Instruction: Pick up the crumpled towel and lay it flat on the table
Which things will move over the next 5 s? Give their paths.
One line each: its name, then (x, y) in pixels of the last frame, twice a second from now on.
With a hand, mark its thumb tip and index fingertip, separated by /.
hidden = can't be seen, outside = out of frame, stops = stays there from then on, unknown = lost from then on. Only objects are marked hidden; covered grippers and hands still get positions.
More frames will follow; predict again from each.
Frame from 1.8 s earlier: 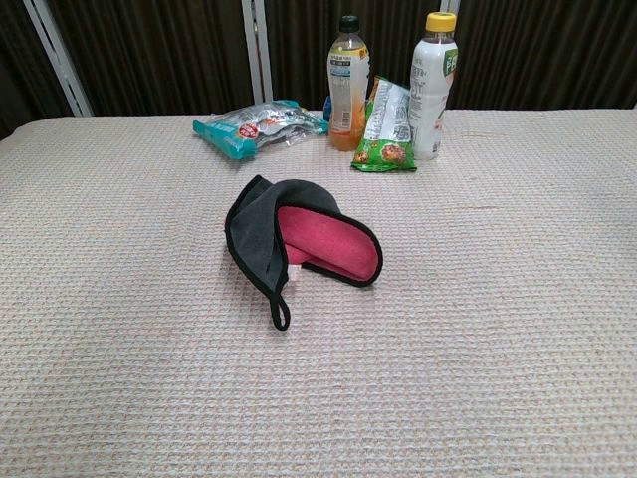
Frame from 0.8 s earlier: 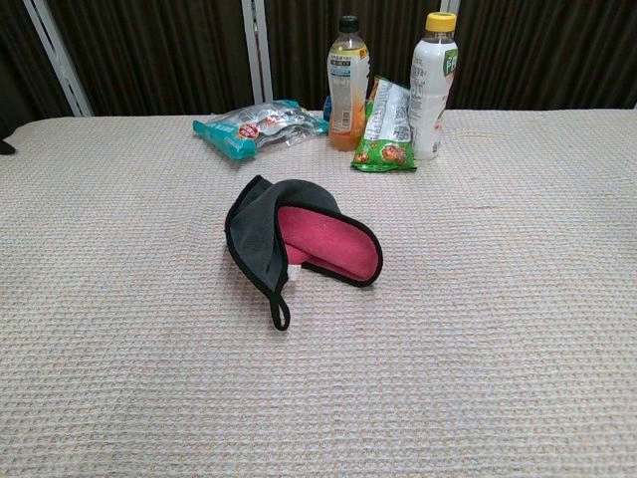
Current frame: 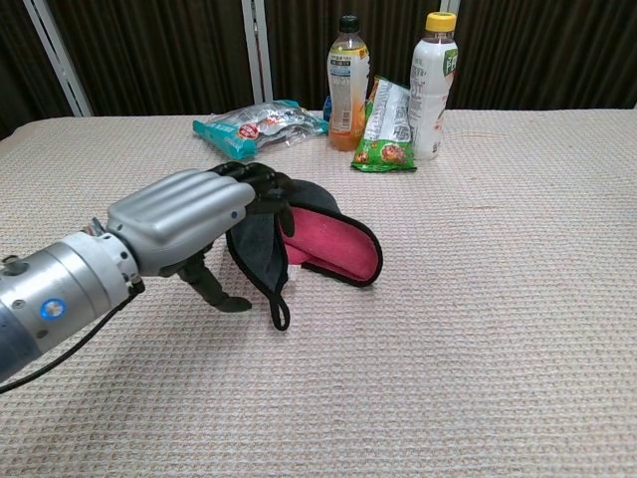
pink and dark grey towel: (297, 235) (299, 235) (296, 237) (296, 237) (296, 237) (301, 233) (299, 229) (304, 223) (326, 195) (369, 157) (428, 127)
left robot hand: (250, 305)/(290, 235) (277, 293)/(299, 247) (253, 285)/(279, 238) (242, 293)/(273, 241) (252, 289)/(280, 246) (280, 277)/(290, 260) (265, 255)/(271, 244) (273, 184)/(290, 169) (339, 86)/(355, 75) (386, 25)/(400, 18) outside

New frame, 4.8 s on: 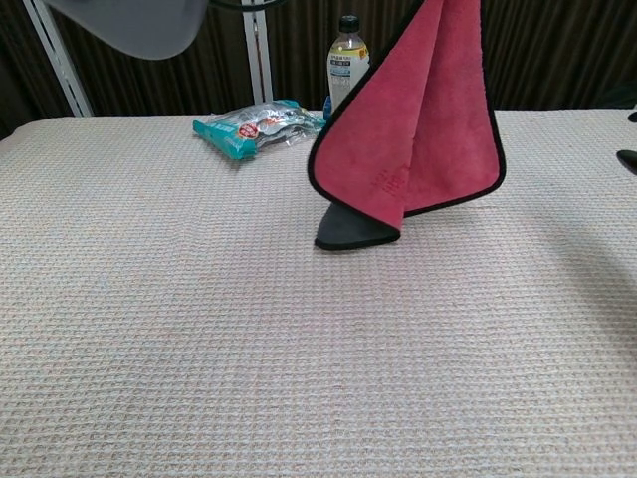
pink and dark grey towel: (411, 128) (453, 124) (457, 109) (413, 104) (407, 103) (417, 106) (422, 108) (421, 111) (414, 115) (413, 111) (418, 100)
right robot hand: (617, 153)/(628, 117) (576, 176)/(565, 137) (578, 172)/(564, 129) (554, 186)/(541, 143) (514, 201)/(510, 156) (460, 212)/(476, 147) (430, 202)/(454, 142) (418, 184)/(443, 144) (438, 157)/(446, 145) (474, 125)/(483, 112) (484, 91)/(493, 78)

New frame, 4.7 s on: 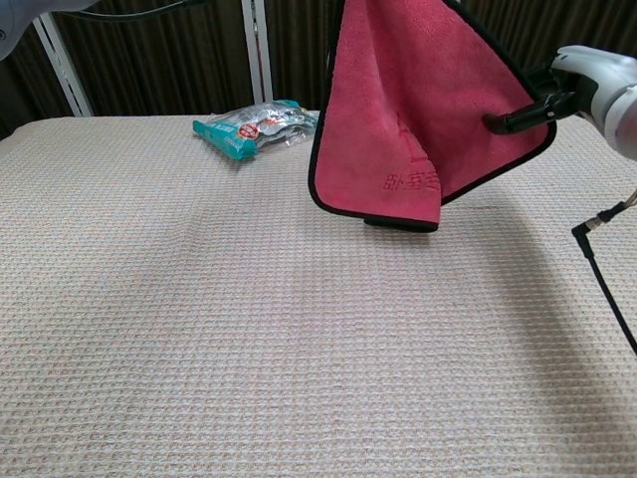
pink and dark grey towel: (419, 108) (418, 96) (401, 78) (392, 73) (400, 87) (406, 102) (405, 116) (407, 126) (415, 151) (419, 188) (412, 221)
left robot hand: outside outside outside outside outside outside (319, 27)/(317, 19) (295, 54)/(292, 44) (277, 102)/(272, 92) (258, 148)/(251, 138) (239, 174)/(231, 165)
right robot hand: (484, 119)/(493, 106) (484, 73)/(494, 60) (481, 27)/(492, 22) (478, 8)/(489, 3) (480, 20)/(490, 9) (484, 31)/(493, 20) (481, 53)/(491, 40) (496, 85)/(505, 69) (514, 143)/(520, 122) (519, 200)/(522, 176) (517, 246)/(515, 221)

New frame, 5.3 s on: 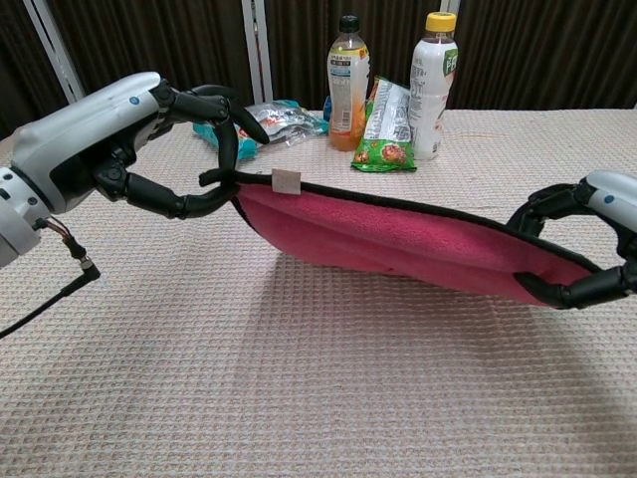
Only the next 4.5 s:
pink and dark grey towel: (409, 237) (409, 265) (415, 280) (416, 290) (415, 297) (416, 303) (410, 324) (411, 338) (414, 346) (415, 348)
left robot hand: (236, 188)/(228, 179) (252, 235)/(244, 224) (267, 272)/(258, 262) (270, 287)/(262, 278) (268, 295)/(260, 286) (270, 311)/(265, 297) (263, 366)/(300, 288) (234, 322)/(271, 240) (137, 278)/(175, 171) outside
right robot hand: (515, 275)/(511, 249) (509, 314)/(502, 280) (522, 332)/(509, 299) (527, 352)/(511, 314) (528, 369)/(510, 324) (537, 385)/(507, 327) (550, 401)/(506, 285) (581, 348)/(540, 231) (628, 319)/(613, 201) outside

